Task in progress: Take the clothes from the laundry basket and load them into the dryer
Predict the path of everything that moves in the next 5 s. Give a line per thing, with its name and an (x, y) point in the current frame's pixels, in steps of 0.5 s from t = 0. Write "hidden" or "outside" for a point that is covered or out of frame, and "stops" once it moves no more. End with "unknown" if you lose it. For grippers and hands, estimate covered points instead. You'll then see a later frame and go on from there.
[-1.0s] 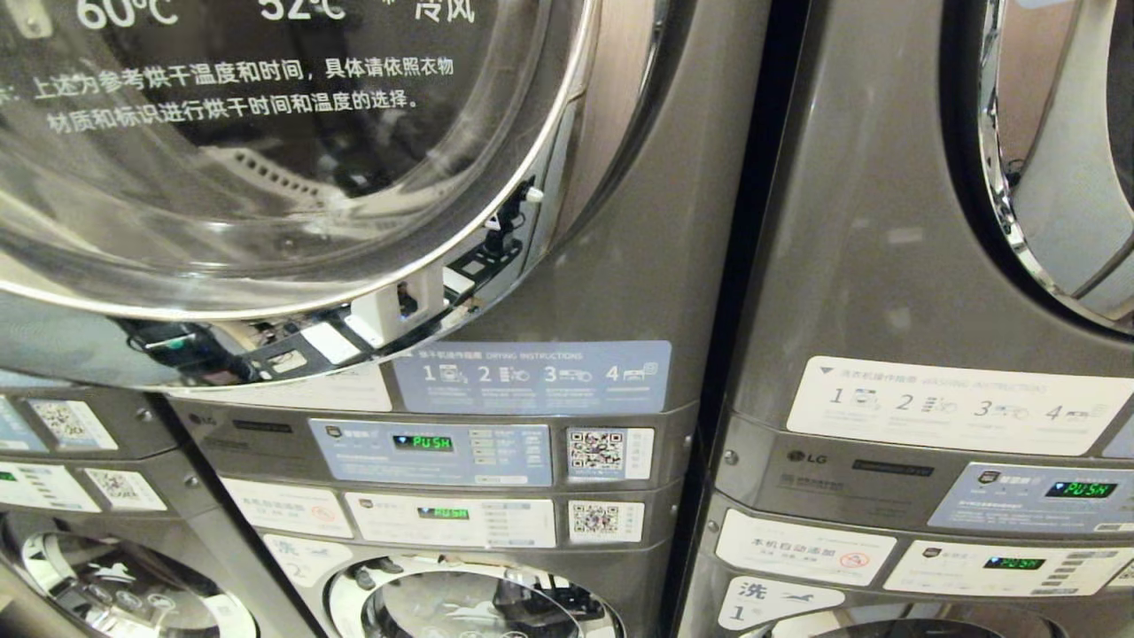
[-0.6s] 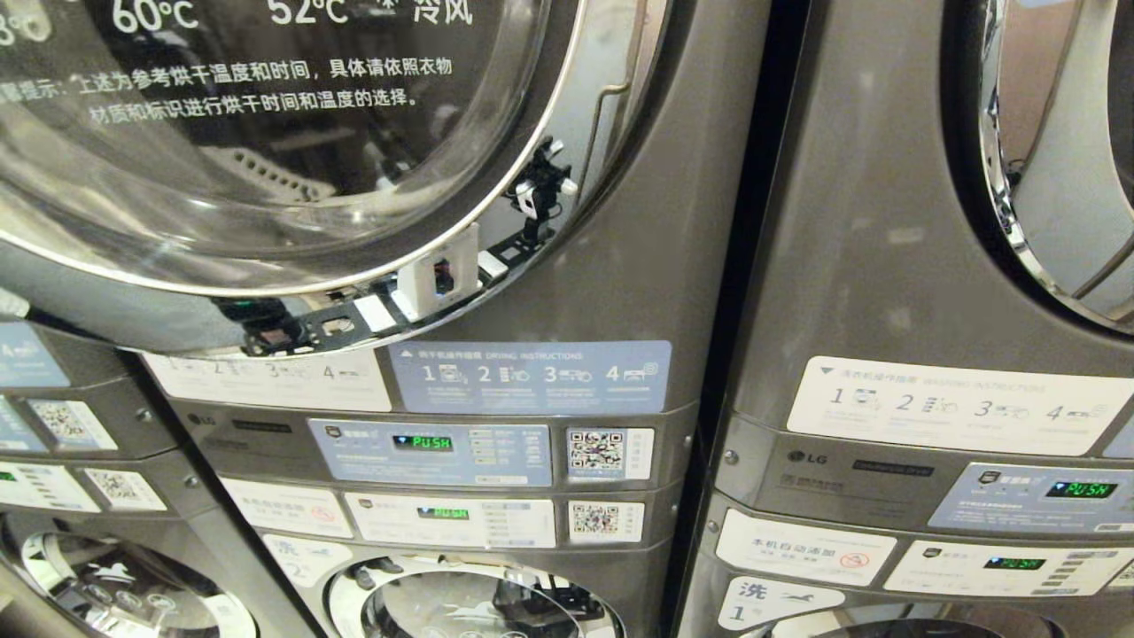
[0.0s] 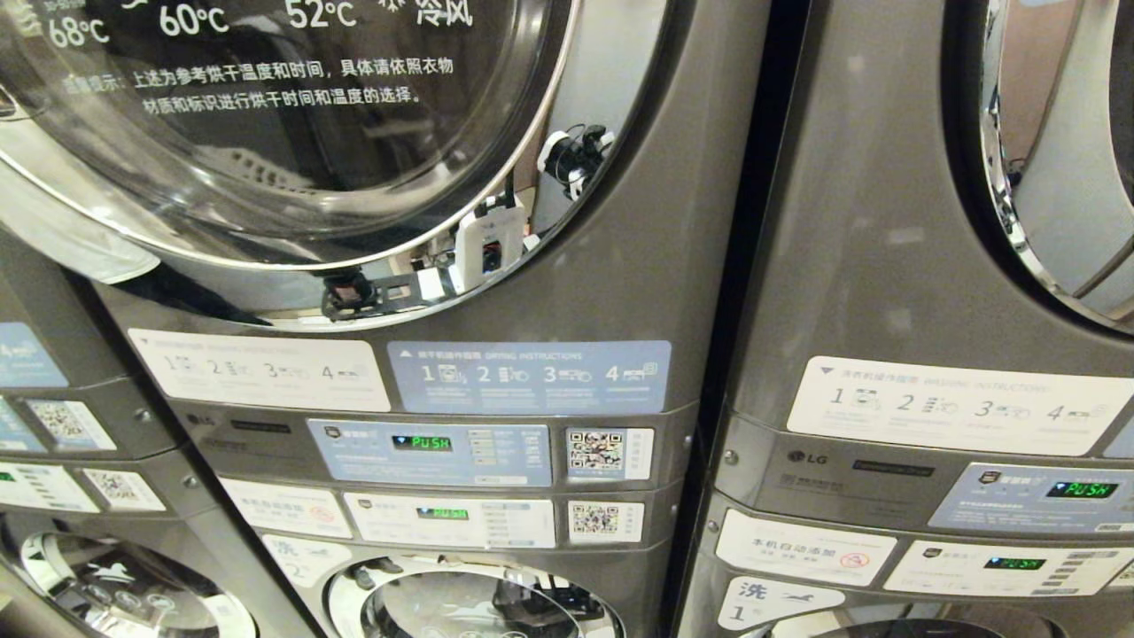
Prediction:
round glass dryer door with chrome rim: (308, 138) (320, 130) (328, 127) (333, 125) (338, 124) (342, 124) (345, 124) (341, 123) (331, 121) stops

